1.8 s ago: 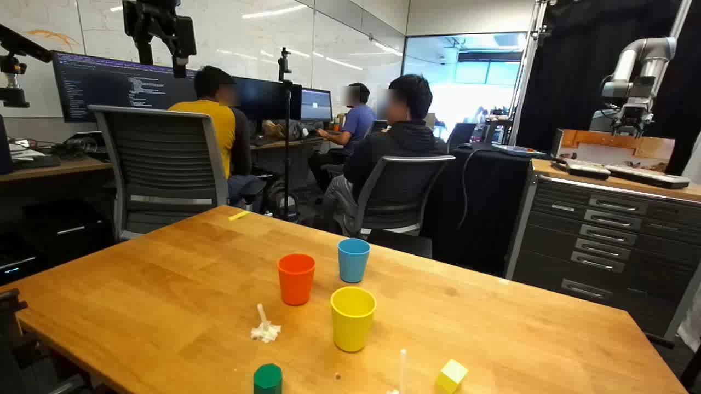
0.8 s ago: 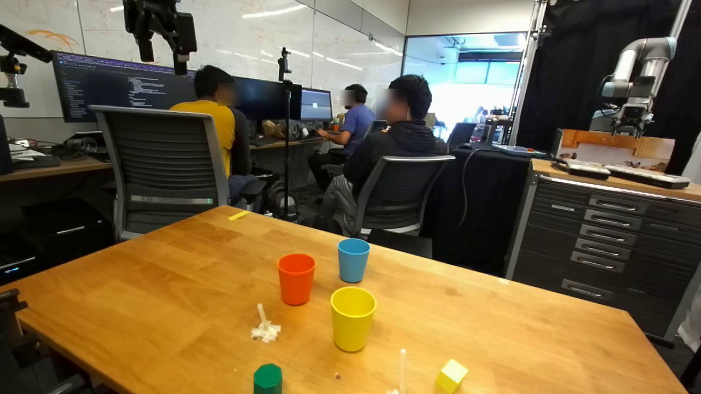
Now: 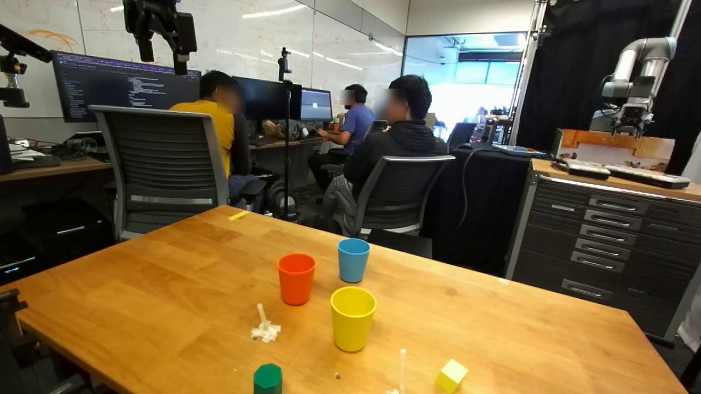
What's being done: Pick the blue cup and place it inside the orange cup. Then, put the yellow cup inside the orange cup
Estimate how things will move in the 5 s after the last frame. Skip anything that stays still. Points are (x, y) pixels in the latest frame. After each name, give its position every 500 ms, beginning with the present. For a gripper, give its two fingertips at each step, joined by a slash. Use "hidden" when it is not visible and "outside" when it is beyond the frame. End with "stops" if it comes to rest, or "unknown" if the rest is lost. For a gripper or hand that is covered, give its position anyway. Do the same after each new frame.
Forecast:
gripper: (182, 73)/(150, 62) (186, 75)/(155, 63) (223, 74)/(194, 65) (272, 91)/(247, 81) (307, 120)/(282, 109) (318, 145)/(294, 133) (335, 160)/(310, 148) (345, 171)/(320, 159) (361, 180)/(336, 167) (367, 193)/(342, 180) (361, 207)/(337, 193)

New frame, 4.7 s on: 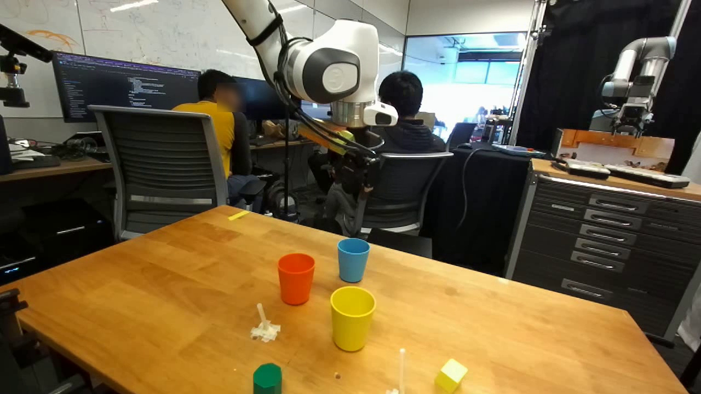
gripper: (365, 199)/(340, 185) (360, 210)/(336, 195) (355, 222)/(331, 207) (355, 230)/(331, 214) (356, 235)/(332, 219) (356, 241)/(333, 225) (356, 245)/(332, 228) (352, 247)/(335, 235) (344, 245)/(341, 243) (347, 242)/(345, 240) (347, 233)/(345, 232)

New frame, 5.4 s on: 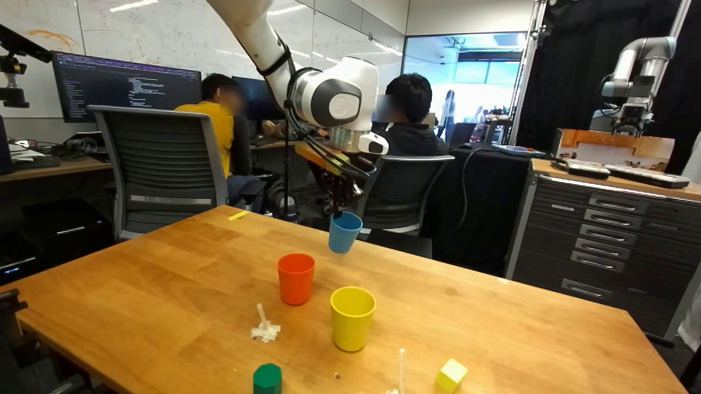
blue cup: (344, 232) (327, 218) (298, 214) (289, 216) (298, 226) (301, 231) (304, 237) (302, 243) (302, 247) (300, 257) (297, 267)
gripper: (338, 218)/(336, 217) (322, 203)/(320, 202) (291, 196)/(290, 195) (281, 198)/(279, 197) (290, 208)/(289, 207) (293, 212)/(292, 212) (296, 218)/(295, 217) (293, 224)/(291, 223) (294, 230)/(292, 229) (292, 237)/(290, 236) (292, 250)/(289, 248)

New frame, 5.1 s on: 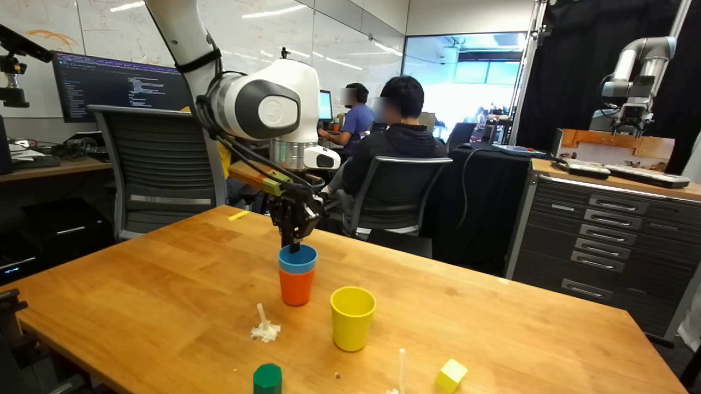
gripper: (294, 252)/(287, 248) (306, 247)/(283, 236) (325, 221)/(298, 208) (344, 204)/(318, 190) (351, 221)/(327, 200) (357, 244)/(335, 216) (351, 248)/(330, 218) (357, 253)/(336, 224) (359, 273)/(339, 243) (354, 281)/(334, 251) (352, 290)/(333, 259)

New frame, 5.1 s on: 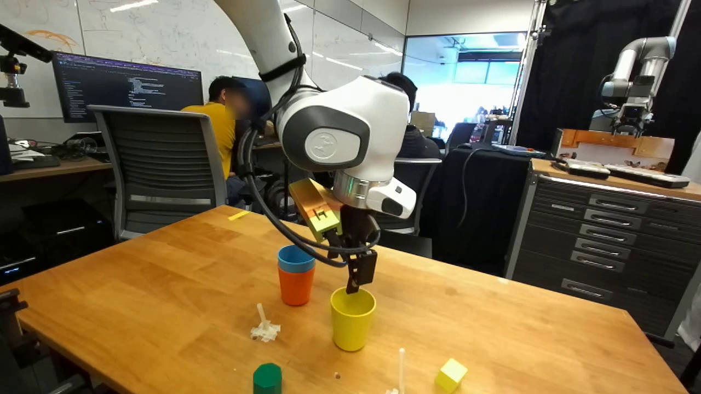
yellow cup: (353, 318) (353, 318) (352, 317) (351, 312) (351, 310) (352, 308) (349, 302) (344, 292) (337, 279) (329, 241) (318, 206)
gripper: (351, 291)/(333, 260) (350, 297)/(332, 265) (346, 296)/(335, 276) (342, 288)/(340, 285) (344, 286)/(342, 283) (344, 283)/(343, 282) (342, 278)/(340, 276) (338, 268)/(337, 267) (331, 256)/(330, 254) (322, 219)/(321, 218) (309, 180)/(308, 179)

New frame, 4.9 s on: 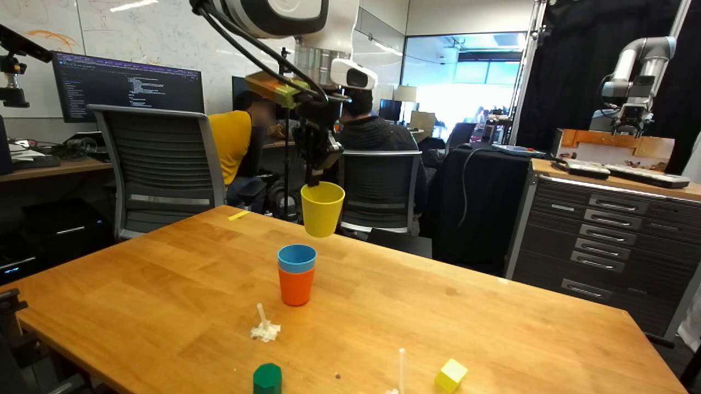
yellow cup: (322, 208) (309, 202) (306, 210) (302, 230) (298, 237) (303, 243) (304, 251) (301, 262) (302, 265) (298, 264) (292, 265)
gripper: (313, 186)/(312, 185) (301, 178)/(299, 177) (300, 187)/(298, 186) (297, 208)/(296, 207) (292, 215)/(290, 214) (297, 218)/(296, 217) (297, 229)/(296, 228) (296, 240)/(294, 240) (296, 242)/(294, 241) (290, 242)/(289, 241) (281, 244)/(280, 244)

